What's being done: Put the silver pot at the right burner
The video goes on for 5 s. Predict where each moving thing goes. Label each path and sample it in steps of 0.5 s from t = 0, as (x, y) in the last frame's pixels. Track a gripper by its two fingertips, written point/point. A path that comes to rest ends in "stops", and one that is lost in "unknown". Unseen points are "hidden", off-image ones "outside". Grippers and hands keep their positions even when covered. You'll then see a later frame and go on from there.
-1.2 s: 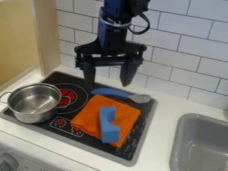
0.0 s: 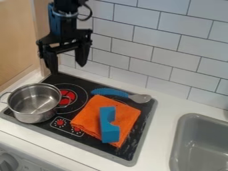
silver pot: (35, 103) (35, 103) (35, 103) (31, 105) (23, 104) (28, 92) (33, 80) (41, 77) (50, 80) (60, 83) (66, 85)
black robot gripper: (55, 74)/(82, 66) (40, 82)/(66, 72) (36, 95)/(61, 84) (41, 99)/(56, 92) (44, 97)/(48, 95) (48, 84)/(52, 82) (52, 72)/(56, 70) (59, 69)/(64, 67) (69, 74)/(74, 72) (78, 79)/(84, 77) (79, 81)/(93, 79)

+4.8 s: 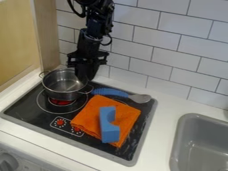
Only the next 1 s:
black robot gripper: (84, 81)/(90, 80) (76, 80)/(96, 78) (78, 73)/(100, 69)

